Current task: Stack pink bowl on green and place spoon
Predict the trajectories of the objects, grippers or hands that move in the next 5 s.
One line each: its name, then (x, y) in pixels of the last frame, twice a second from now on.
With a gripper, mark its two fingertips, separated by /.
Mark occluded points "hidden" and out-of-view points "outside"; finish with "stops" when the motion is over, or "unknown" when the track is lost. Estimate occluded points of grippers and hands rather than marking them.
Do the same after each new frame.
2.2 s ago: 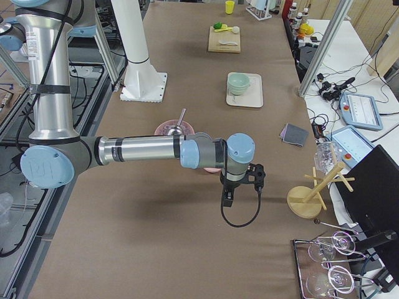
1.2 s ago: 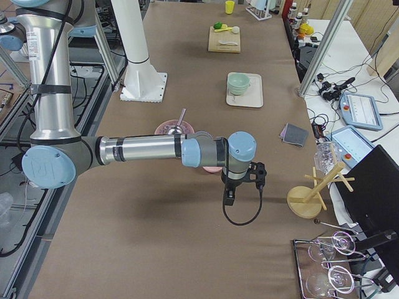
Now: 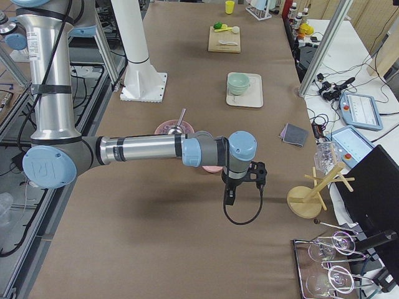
small pink bowl: (213, 161) (213, 161) (213, 161) (213, 161) (213, 161) (213, 161) (213, 161) (218, 156) (226, 149) (235, 139) (243, 129)
robot's left gripper: outside outside outside (239, 8)/(236, 12) (239, 12)/(237, 17) (239, 12)/(237, 17) (240, 12)/(237, 18) (240, 14)/(238, 19) (238, 19)/(236, 24) (233, 31)/(231, 37) (230, 37)/(228, 43)
robot's right gripper: (229, 180)/(228, 201) (230, 176)/(229, 198) (234, 168)/(235, 189) (235, 155)/(235, 175) (226, 156)/(226, 175) (218, 161)/(217, 179) (213, 162)/(213, 177) (213, 168)/(213, 171) (221, 163)/(221, 164) (234, 153)/(234, 154) (239, 144)/(238, 144)

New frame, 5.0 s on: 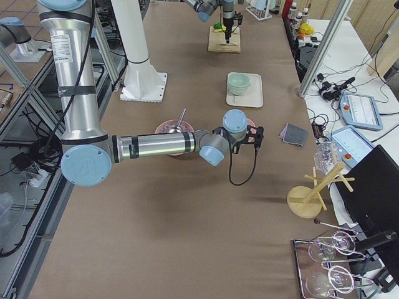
small pink bowl: (243, 129) (243, 126) (244, 124) (245, 116) (246, 104) (247, 92) (244, 78) (239, 73) (238, 74) (238, 76) (238, 78)
white spoon: (228, 43) (228, 43) (228, 43) (229, 41) (232, 38) (235, 35) (240, 35) stops
robot's left gripper: (230, 37)/(228, 43) (229, 41)/(228, 44) (230, 42)/(229, 45) (231, 43)/(230, 45) (231, 41)/(231, 43) (237, 37)/(237, 38) (241, 37)/(242, 38) stops
robot's right gripper: (239, 144)/(238, 145) (240, 139)/(240, 139) (240, 138)/(240, 138) (240, 137)/(240, 138) (241, 131)/(241, 132) (244, 106)/(244, 106) (241, 87)/(241, 88) (236, 80)/(235, 81) stops

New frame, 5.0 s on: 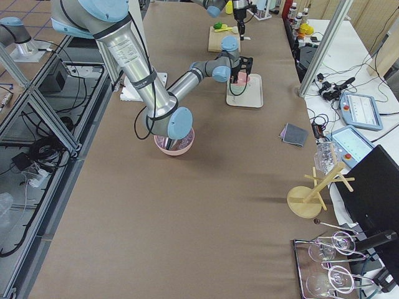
white spoon: (241, 38) (242, 41) hidden hidden hidden hidden (244, 78) stops
robot's left gripper: (242, 40)/(242, 41) (243, 42)/(243, 42) (243, 58)/(244, 58) (249, 68)/(249, 69) (247, 74)/(248, 75) (243, 64)/(245, 66) (248, 38)/(248, 42) (251, 11)/(248, 16) outside outside outside
robot's right gripper: (237, 81)/(236, 83) (239, 74)/(237, 86) (245, 77)/(243, 91) (248, 89)/(249, 103) (250, 93)/(252, 107) (252, 95)/(254, 110) (256, 115)/(260, 130) (259, 144)/(264, 161) (254, 171)/(260, 191) (251, 176)/(254, 197) (243, 178)/(243, 199)

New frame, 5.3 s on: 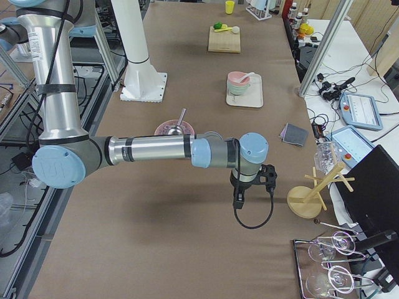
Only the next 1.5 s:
robot's right gripper: (237, 183)/(236, 204) (231, 183)/(230, 205) (229, 183)/(228, 205) (230, 180)/(229, 202)

